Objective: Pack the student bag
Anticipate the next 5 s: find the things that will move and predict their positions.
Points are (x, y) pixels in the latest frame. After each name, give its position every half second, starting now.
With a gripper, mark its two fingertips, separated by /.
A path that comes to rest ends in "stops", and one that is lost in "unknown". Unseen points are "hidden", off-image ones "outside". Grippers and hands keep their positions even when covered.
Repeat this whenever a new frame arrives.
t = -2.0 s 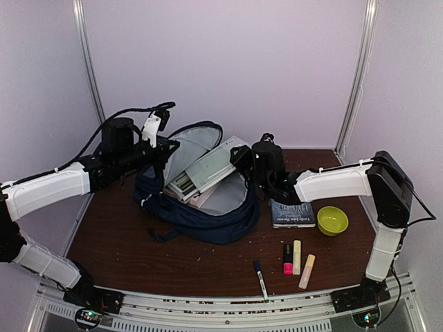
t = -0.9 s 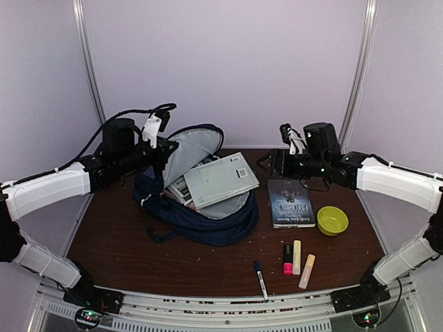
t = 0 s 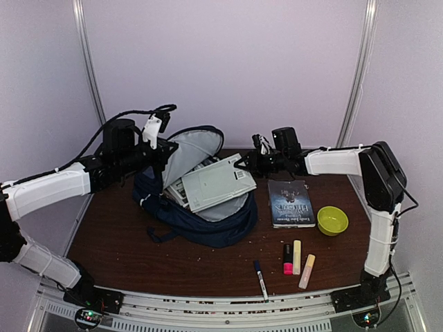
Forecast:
pale green notebook: (219, 183) (223, 189) (217, 171) (213, 173) (209, 175) (208, 177) (207, 178) (200, 178) (186, 177) (180, 177) hidden
robot's left gripper: (175, 144)/(176, 145) (176, 144)/(177, 145) (183, 147)/(184, 147) (187, 141)/(188, 142) (187, 143)/(188, 144) (187, 145)/(188, 145) (185, 146)/(186, 147) (186, 150)/(187, 150) (182, 151)/(183, 152) (182, 152)/(183, 153) (196, 147)/(206, 161)
robot's right gripper: (235, 166)/(239, 169) (245, 172)/(247, 175) (243, 161)/(245, 165) (219, 164)/(226, 173) (236, 161)/(250, 166) (219, 171)/(225, 172) (217, 175)/(222, 176) (221, 183)/(225, 183) (203, 179)/(209, 181) (287, 170)/(303, 174) (292, 198)/(310, 198)

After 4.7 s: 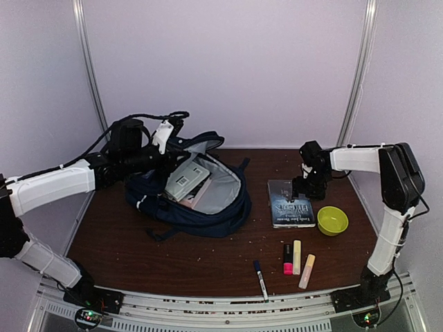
navy backpack: (190, 191) (189, 196) (187, 194) (185, 191) (178, 189) (172, 187) (169, 185) (164, 183) stops
blue Wuthering Heights book: (291, 203) (290, 203) (280, 204) (270, 205) (256, 199) (242, 193) (238, 194) (233, 195) (236, 198) (244, 203) (242, 199)
robot's left gripper: (185, 151)/(190, 155) (226, 146)/(234, 164) (248, 189)/(253, 195) (251, 200)/(257, 208) (243, 198)/(252, 203) (239, 190)/(246, 193) (228, 191)/(236, 194) (212, 188)/(225, 191) (219, 191)/(229, 192) (226, 199)/(236, 200) (226, 202)/(233, 202)
robot's right gripper: (293, 197)/(310, 199) (291, 200)/(309, 201) (273, 206)/(292, 207) (277, 206)/(294, 210) (266, 197)/(280, 206) (252, 178)/(260, 192) (247, 180)/(254, 194) (244, 182)/(251, 195) (243, 181)/(250, 194) (256, 181)/(267, 193) (251, 196)/(264, 205)

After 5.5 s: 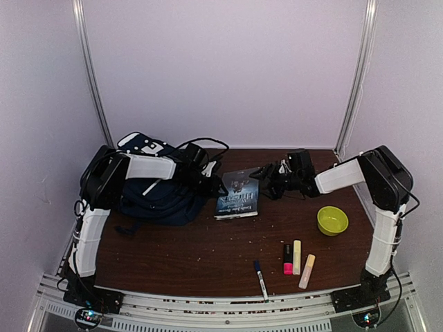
navy backpack: (161, 183) (161, 183) (157, 183) (152, 184) stops
blue Wuthering Heights book: (239, 194) (240, 191) (245, 184) (252, 174) (245, 188) (236, 185) (240, 151) (257, 157) (274, 165) (273, 167) (266, 167)
robot's left gripper: (223, 198)/(229, 197) (225, 198)/(231, 197) (229, 196)/(235, 195) (223, 143)/(228, 156) (223, 175)/(219, 188) (212, 176)/(212, 181) (208, 145)/(208, 150) (205, 136)/(208, 149) (165, 167)/(183, 183) (161, 174)/(172, 198) (164, 175)/(164, 176)
robot's right gripper: (248, 176)/(255, 189) (246, 180)/(254, 193) (249, 186)/(251, 187) (262, 163)/(265, 162) (254, 188)/(255, 183) (264, 167)/(270, 153) (272, 157)/(268, 145) (268, 149)/(267, 148) (285, 165)/(288, 166) (282, 167)/(285, 168) (281, 163)/(284, 164)

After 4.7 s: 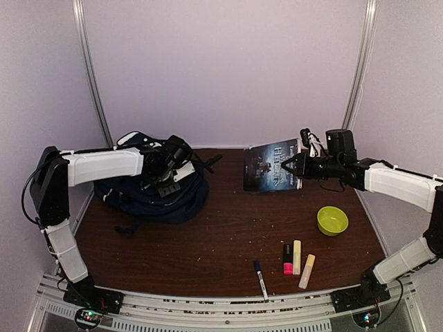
navy backpack: (151, 182) (152, 183) (174, 188) (189, 188) (196, 187) (200, 188) (202, 190) (202, 189) (199, 186) stops
pale green notebook: hidden (143, 176) (163, 185) (177, 187) (183, 186) (187, 187) (188, 190) (188, 189) (185, 184) (185, 184) hidden
blue Wuthering Heights book: (273, 167) (260, 167) (228, 169) (213, 167) (207, 165) (205, 168) (209, 174) (209, 174) hidden hidden hidden
robot's left gripper: (164, 178)/(169, 188) (158, 158)/(159, 158) (179, 152)/(180, 153) (206, 155)/(206, 156) (209, 150)/(209, 151) (210, 150)/(211, 150) (209, 148)/(210, 148) (208, 149)/(209, 149) (208, 149)/(209, 150) (206, 149)/(207, 149) (183, 126)/(201, 132)
robot's right gripper: (282, 165)/(285, 166) (270, 166)/(273, 167) (230, 171)/(231, 174) (230, 164)/(232, 168) (209, 164)/(211, 168) (210, 168)/(219, 176) (225, 158)/(236, 165) (229, 178)/(237, 183) (211, 167)/(213, 169) (208, 170)/(212, 174) (252, 182)/(265, 185)

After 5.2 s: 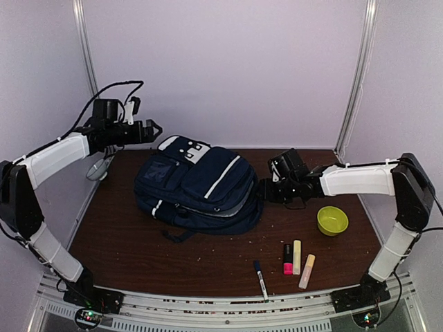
navy backpack: (198, 187) (198, 184) (201, 182) (210, 184) (213, 185) (214, 185) (213, 185) (212, 185) (207, 186) (203, 187) (201, 187)
robot's left gripper: (144, 134)/(164, 131) (136, 175)/(153, 168) (143, 183)/(154, 178) (163, 192)/(167, 190) (172, 191)/(173, 191) (172, 191)/(173, 191) (172, 192)/(173, 191) (173, 191)/(174, 190) (167, 189)/(168, 189) (134, 177)/(146, 173) (202, 187)/(207, 206)
robot's right gripper: (255, 194)/(269, 196) (248, 202)/(261, 204) (253, 175)/(263, 179) (278, 159)/(287, 163) (217, 196)/(225, 193) (223, 203)/(229, 200) (223, 204)/(228, 202) (229, 202)/(230, 202) (265, 192)/(265, 192) (252, 198)/(253, 198) (248, 202)/(248, 202)

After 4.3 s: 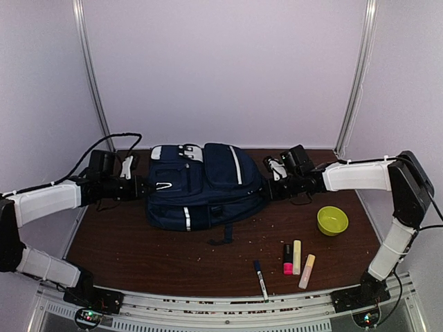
navy backpack: (204, 187) (202, 187) (200, 187) (202, 186) (207, 185) (209, 184) (207, 178) (202, 178) (198, 178) (198, 178) (198, 184)
robot's left gripper: (152, 188)/(153, 188) (171, 161)/(182, 176) (215, 205)/(217, 219) (218, 197)/(218, 197) (200, 200)/(200, 201) (194, 197)/(200, 212) (134, 173)/(152, 181) (189, 185)/(197, 200) (204, 189)/(206, 206) (205, 191)/(205, 192) (196, 201)/(197, 202)
robot's right gripper: (262, 194)/(262, 194) (249, 201)/(249, 201) (248, 201)/(248, 201) (254, 197)/(254, 197) (269, 185)/(270, 185) (268, 188)/(269, 188) (235, 203)/(235, 203) (217, 209)/(217, 209) (219, 208)/(220, 208) (236, 200)/(236, 200) (258, 190)/(258, 189)

